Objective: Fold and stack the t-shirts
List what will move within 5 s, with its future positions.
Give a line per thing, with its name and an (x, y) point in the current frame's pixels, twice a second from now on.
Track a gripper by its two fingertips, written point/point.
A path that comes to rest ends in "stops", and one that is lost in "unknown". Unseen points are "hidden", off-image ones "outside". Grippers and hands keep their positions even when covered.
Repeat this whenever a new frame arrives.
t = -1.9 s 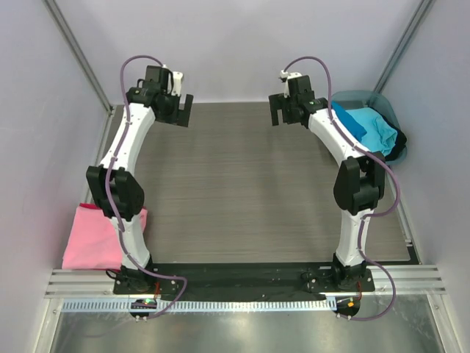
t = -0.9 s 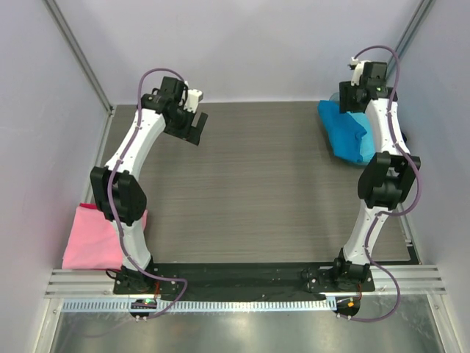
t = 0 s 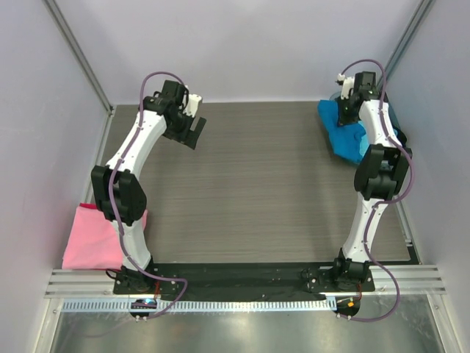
blue t-shirt: (344, 133) (302, 120) (275, 151) (272, 166) (272, 166) (272, 166) (272, 166) (268, 165) (239, 155) (213, 147) (228, 157)
robot's left gripper: (174, 139)/(194, 147) (156, 129)/(179, 138) (145, 126)/(169, 135) (146, 128)/(170, 137) (148, 130)/(172, 139) (152, 130)/(175, 140) (156, 132)/(179, 142) (158, 132)/(181, 142) (141, 125)/(165, 132) (132, 125)/(157, 130) (167, 150)/(182, 156)
robot's right gripper: (339, 124)/(339, 124) (303, 76)/(303, 76) (280, 121)/(290, 113) (281, 188)/(284, 181) (293, 171)/(297, 167) (298, 165)/(301, 162) (300, 159)/(304, 155) (302, 158)/(302, 158) (266, 107)/(266, 107) (242, 70)/(242, 70) (277, 108)/(277, 108)

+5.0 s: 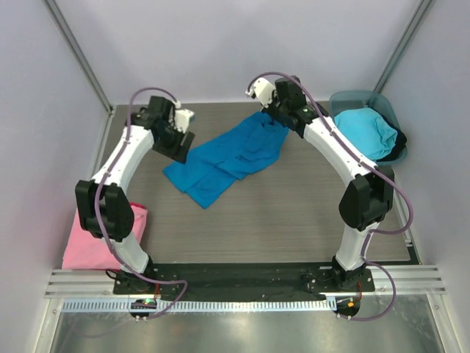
blue t-shirt: (229, 157) (231, 157) (231, 157) (231, 157) (226, 160) (233, 169) (236, 174) stops
robot's left gripper: (170, 154)/(184, 161) (176, 186)/(186, 192) (180, 191)/(185, 194) (183, 187)/(183, 187) (153, 161)/(153, 161) (143, 140)/(143, 140) (157, 135)/(157, 135) (167, 138)/(167, 138) stops
robot's right gripper: (278, 110)/(278, 110) (283, 114)/(283, 114) (284, 114)/(284, 114) (285, 116)/(285, 116) (302, 131)/(302, 131) (303, 129)/(303, 129) (304, 133)/(312, 128) (295, 186)/(299, 182) (295, 196)/(300, 191) (292, 192)/(298, 187) (295, 189)/(296, 188)

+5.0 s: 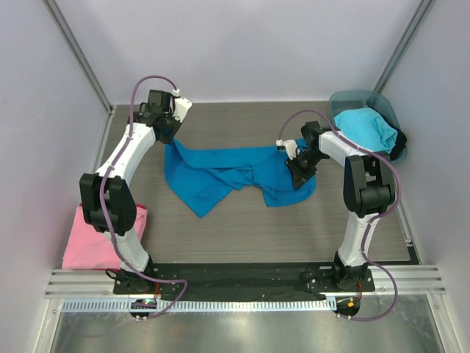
robot's right gripper: (295, 189)/(296, 188) (297, 167)/(297, 167) (293, 156)/(293, 156) (294, 152)/(299, 148) (301, 159)/(305, 158) (299, 159)/(303, 157) (295, 162)/(300, 161) (294, 162)/(298, 162) (289, 165)/(292, 165) (290, 161)/(290, 161) (295, 143)/(295, 143)

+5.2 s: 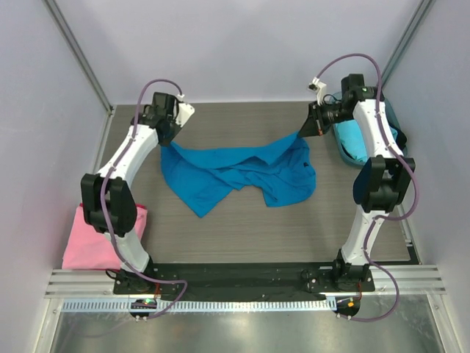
blue t-shirt: (237, 174) (241, 142) (244, 124) (235, 162) (242, 191) (243, 202) (244, 186) (246, 171) (246, 173) (246, 173) (247, 179)
robot's left gripper: (162, 140)/(162, 140) (132, 71)/(132, 71) (90, 76)/(90, 76) (55, 109)/(55, 109) (119, 111)/(119, 111) (161, 133)/(161, 133) (167, 123)/(167, 123) (165, 115)/(165, 115) (166, 121)/(166, 121) (163, 125)/(163, 125) (160, 131)/(160, 131)
robot's right gripper: (298, 135)/(298, 135) (320, 67)/(320, 67) (363, 48)/(363, 48) (412, 95)/(412, 95) (367, 64)/(367, 64) (309, 120)/(309, 120) (305, 104)/(305, 104) (294, 87)/(294, 87) (298, 105)/(298, 105) (305, 92)/(305, 92) (306, 114)/(306, 114)

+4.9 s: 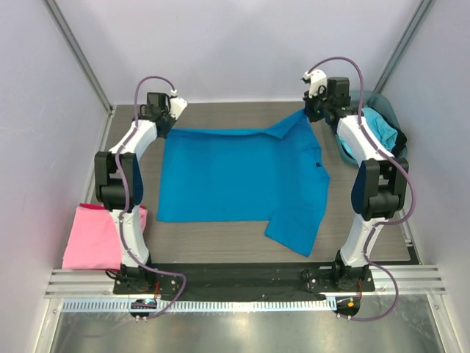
blue t-shirt: (247, 179) (247, 182) (247, 184) (247, 185) (247, 185) (247, 185) (247, 185) (247, 184) (247, 181) (245, 158) (246, 180)
robot's left gripper: (161, 131)/(161, 131) (159, 141)/(159, 141) (161, 157)/(161, 157) (153, 152)/(161, 156) (155, 135)/(167, 140) (155, 139)/(167, 143) (158, 142)/(169, 145) (166, 141)/(171, 143) (169, 141)/(169, 141) (159, 112)/(159, 112) (129, 113)/(129, 113)
robot's right gripper: (305, 112)/(305, 112) (308, 120)/(308, 120) (307, 137)/(307, 137) (305, 146)/(310, 143) (305, 131)/(312, 129) (309, 137)/(316, 135) (308, 140)/(316, 138) (309, 140)/(313, 139) (310, 137)/(311, 137) (320, 106)/(320, 106) (356, 98)/(356, 97)

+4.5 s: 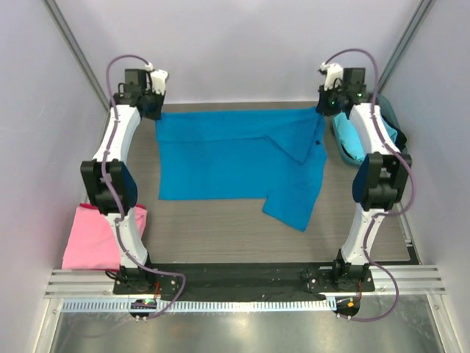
blue t-shirt: (245, 157) (246, 179) (246, 201) (246, 202) (246, 189) (246, 168) stops
robot's left gripper: (160, 115)/(160, 115) (132, 112)/(132, 112) (111, 127)/(111, 127) (157, 165)/(157, 165) (166, 144)/(166, 144) (162, 128)/(174, 131) (141, 112)/(161, 118) (155, 168)/(167, 173) (148, 168)/(163, 173) (149, 171)/(163, 176) (151, 190)/(163, 195)
robot's right gripper: (319, 110)/(319, 110) (352, 95)/(353, 95) (375, 137)/(375, 137) (319, 154)/(319, 154) (306, 138)/(306, 138) (305, 122)/(311, 120) (326, 119)/(335, 114) (317, 225)/(318, 215) (316, 240)/(315, 230) (310, 235)/(309, 227) (308, 226)/(308, 226)

